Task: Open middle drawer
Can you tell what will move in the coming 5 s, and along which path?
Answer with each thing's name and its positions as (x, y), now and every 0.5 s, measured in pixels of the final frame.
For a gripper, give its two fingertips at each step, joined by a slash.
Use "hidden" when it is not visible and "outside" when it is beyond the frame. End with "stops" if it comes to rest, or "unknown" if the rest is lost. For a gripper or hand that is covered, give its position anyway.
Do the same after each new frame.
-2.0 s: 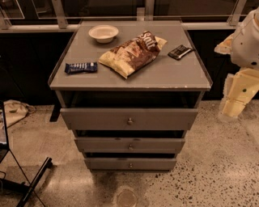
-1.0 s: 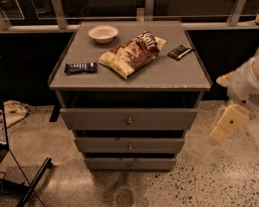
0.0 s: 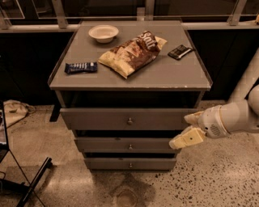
robot gripper: (171, 145)/(185, 118) (174, 136)/(179, 126) (175, 131)/(176, 128) (174, 137)/(176, 134) (172, 146)/(173, 143) (166, 151)/(167, 148) (162, 151)/(163, 148) (160, 143)/(162, 141) (160, 140)/(162, 138) (158, 139)/(160, 137) (154, 136)/(156, 133)

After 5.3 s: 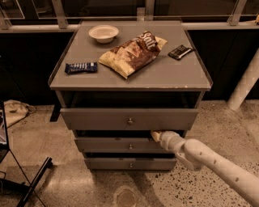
gray drawer with knob: (130, 142) (130, 142) (130, 142) (130, 143) (130, 144) (130, 145) (130, 148) stops
robot gripper: (151, 133)/(153, 131) (151, 134)/(154, 132) (152, 135)/(154, 133) (152, 136)/(154, 134) (153, 137)/(155, 134) (154, 140)/(156, 138) (157, 149)/(158, 146) (165, 152)/(166, 149) (164, 148)/(165, 146) (159, 143)/(161, 141) (158, 143)/(159, 141)

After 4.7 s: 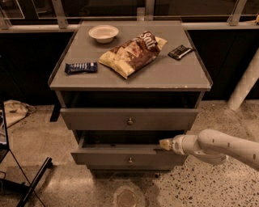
gray drawer with knob: (130, 149) (130, 149) (130, 149) (130, 149) (130, 150) (130, 151) (130, 152) (130, 155) (130, 158) stops
robot gripper: (159, 143)/(161, 141) (157, 143)/(159, 141) (156, 142)/(157, 140) (159, 145)/(160, 142) (164, 148)/(166, 145) (166, 151)/(167, 149) (166, 152)/(168, 150) (169, 157)/(170, 154) (169, 163)/(170, 161) stops

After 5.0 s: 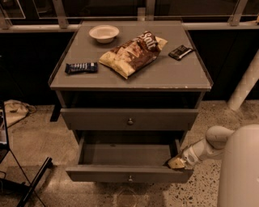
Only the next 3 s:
robot gripper: (168, 165)/(170, 162) (169, 165)/(170, 163) (169, 167)/(170, 165) (179, 170)/(180, 167) (183, 172)/(187, 167) (185, 174)/(193, 165) (186, 175)/(198, 164)

